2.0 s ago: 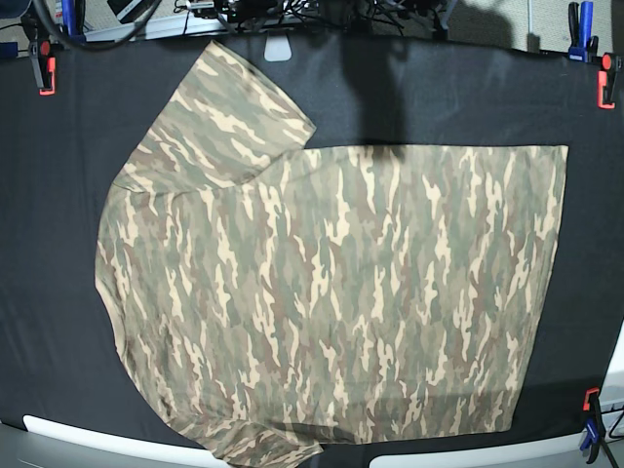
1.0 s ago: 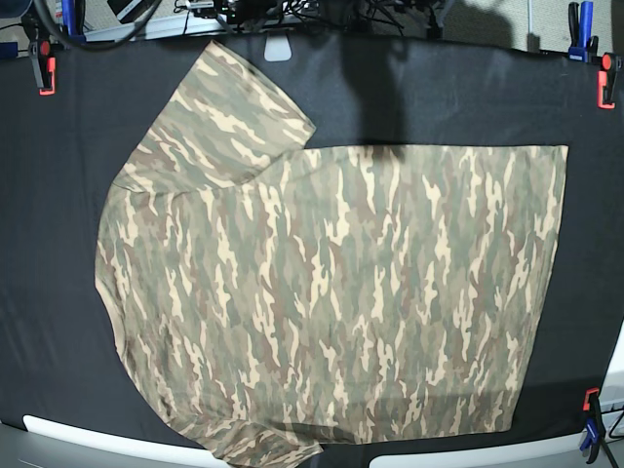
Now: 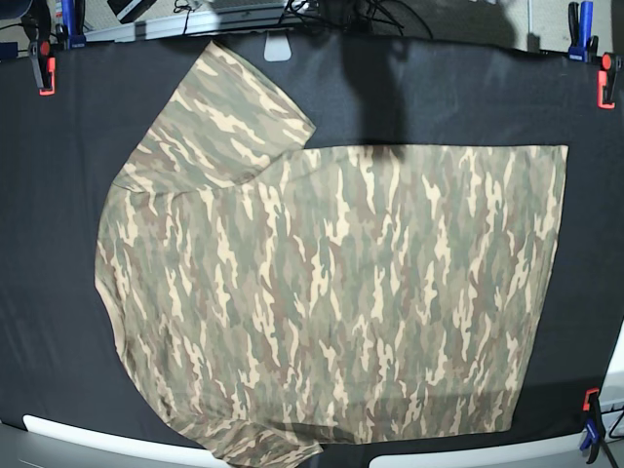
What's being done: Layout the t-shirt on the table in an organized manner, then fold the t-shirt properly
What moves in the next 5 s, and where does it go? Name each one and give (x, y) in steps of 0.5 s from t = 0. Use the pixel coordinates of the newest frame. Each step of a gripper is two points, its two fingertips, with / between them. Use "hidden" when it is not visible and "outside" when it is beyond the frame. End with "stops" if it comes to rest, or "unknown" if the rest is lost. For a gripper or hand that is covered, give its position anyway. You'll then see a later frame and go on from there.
robot's left gripper: outside (507, 62)/(490, 51) (538, 137)/(526, 122) (534, 154)/(527, 139) (546, 164)/(541, 152) (542, 157)/(541, 156) stops
robot's right gripper: outside (191, 37)/(172, 49) (156, 63)/(133, 81) (150, 90)/(126, 107) (150, 89)/(126, 107) (128, 95)/(105, 118) (127, 104)/(112, 129) (155, 115)/(148, 138) (193, 141)/(184, 165) (192, 154)/(188, 164) (181, 159)/(176, 172)

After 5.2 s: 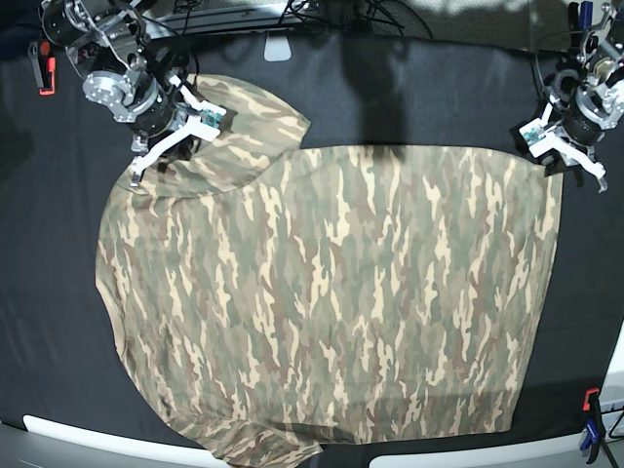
camouflage t-shirt: (315, 283) (315, 283) (303, 250) (292, 215) (292, 236) (296, 261) (299, 268) stops
robot's left gripper: (539, 158)/(539, 156) (535, 156)/(534, 155) (524, 125)/(523, 123) (522, 65)/(521, 63) (566, 110)/(564, 109) (570, 176)/(568, 175) (544, 215)/(542, 214) (531, 227)/(529, 227) (535, 238)/(533, 238) (569, 253)/(546, 242) (524, 174)/(512, 156)
robot's right gripper: (177, 163)/(177, 164) (177, 160)/(177, 161) (158, 111)/(157, 112) (130, 58)/(130, 59) (99, 129)/(98, 130) (97, 207)/(96, 208) (90, 219)/(88, 220) (96, 238)/(95, 239) (111, 248)/(106, 252) (93, 256)/(79, 266) (106, 234)/(91, 247)

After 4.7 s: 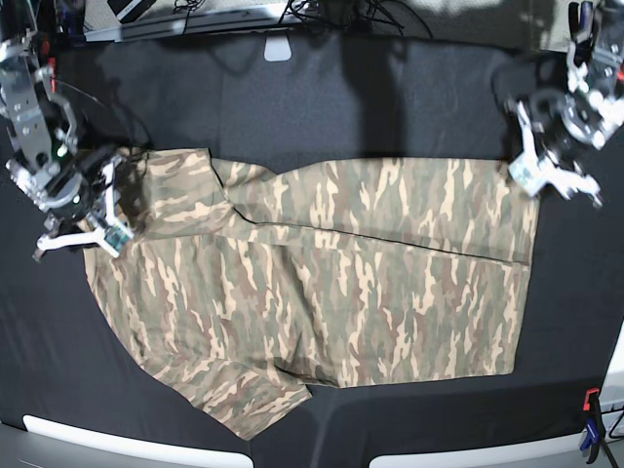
camouflage t-shirt: (299, 271) (299, 271) (299, 271) (299, 271) (299, 271) (298, 271) (297, 264) (288, 205) (286, 186) stops
robot's left gripper: (529, 196)/(515, 179) (523, 168)/(515, 149) (532, 176)/(523, 158) (528, 164)/(527, 163) (523, 163)/(523, 162) (523, 163)/(523, 162) (533, 165)/(532, 165) (533, 85)/(533, 84) (553, 86)/(543, 64) (570, 162)/(550, 136) (555, 263)/(530, 257)
robot's right gripper: (101, 248)/(86, 260) (103, 228)/(88, 241) (107, 229)/(92, 241) (104, 226)/(89, 239) (126, 169)/(102, 195) (121, 168)/(104, 191) (94, 174)/(93, 175) (65, 96)/(64, 97) (67, 96)/(59, 105) (86, 139)/(74, 147) (107, 252)/(95, 256)

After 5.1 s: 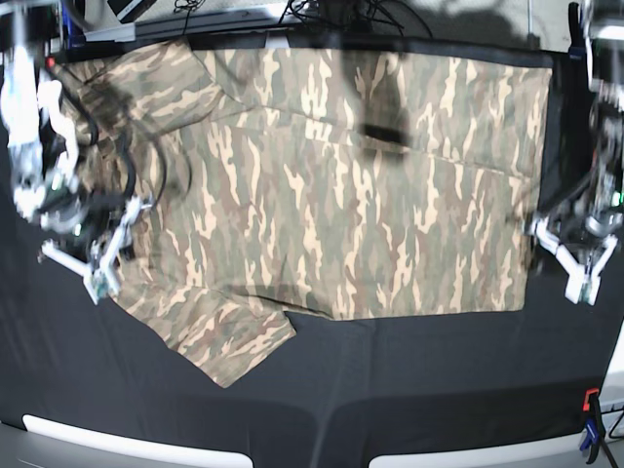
camouflage t-shirt: (287, 185) (287, 185) (287, 185) (287, 185) (287, 185) (287, 186) (288, 188) (288, 191) (288, 183) (287, 159) (283, 140)
robot's left gripper: (550, 277)/(526, 273) (535, 293)/(514, 297) (484, 285)/(482, 286) (486, 283)/(485, 283) (486, 283)/(486, 283) (486, 284)/(486, 284) (485, 292)/(485, 293) (488, 324)/(488, 324) (526, 296)/(525, 297) (552, 243)/(552, 243) (546, 193)/(546, 193)
robot's right gripper: (108, 270)/(96, 272) (89, 315)/(79, 314) (84, 346)/(74, 345) (132, 350)/(105, 349) (95, 301)/(70, 299) (106, 277)/(84, 276) (95, 283)/(94, 284) (67, 289)/(66, 289) (60, 261)/(59, 262) (55, 214)/(54, 215) (34, 175)/(33, 175)

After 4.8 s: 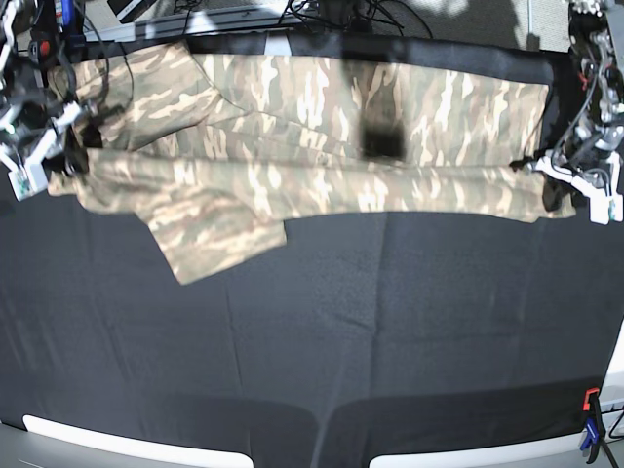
camouflage t-shirt: (285, 142) (281, 137) (278, 133) (278, 133) (278, 133) (278, 133) (278, 133) (277, 134) (289, 128) stops
robot's left gripper: (551, 206)/(551, 206) (544, 190)/(544, 190) (563, 187)/(539, 189) (565, 189)/(540, 191) (570, 214)/(544, 214) stops
robot's right gripper: (51, 181)/(50, 181) (42, 142)/(41, 142) (52, 146)/(30, 150) (104, 219)/(82, 224) (145, 258)/(124, 263) (168, 243)/(148, 249) (165, 242)/(163, 243) (148, 253)/(148, 254) (192, 152)/(192, 153) (222, 116)/(221, 116) (239, 92)/(231, 102)

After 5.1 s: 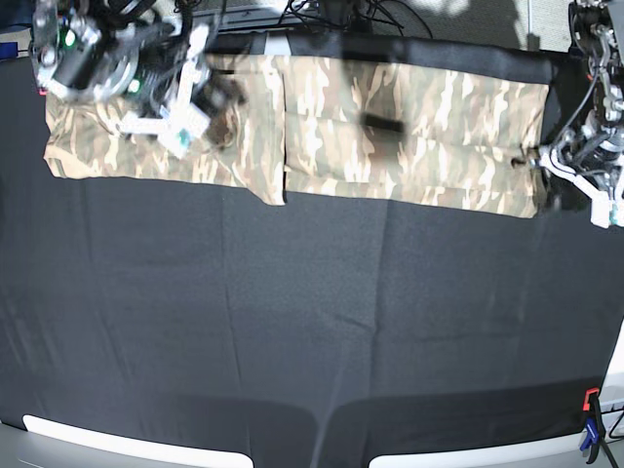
camouflage t-shirt: (291, 127) (291, 127) (291, 127) (325, 132) (325, 134) (292, 129) (288, 126) stops
robot's left gripper: (567, 205)/(541, 205) (546, 160)/(523, 160) (509, 159)/(508, 159) (572, 182)/(570, 183) (480, 188)/(478, 188) (369, 160)/(367, 160) (308, 163)/(281, 150) (360, 199)/(331, 184) (348, 183)/(324, 160) (338, 185)/(313, 161) (340, 187)/(315, 163)
robot's right gripper: (231, 105)/(223, 116) (194, 140)/(186, 149) (192, 143)/(183, 153) (131, 172)/(121, 180) (116, 162)/(106, 168) (118, 163)/(108, 169) (118, 163)/(108, 169) (99, 155)/(66, 170) (92, 142)/(65, 149) (101, 137)/(76, 144) (131, 120)/(108, 127)

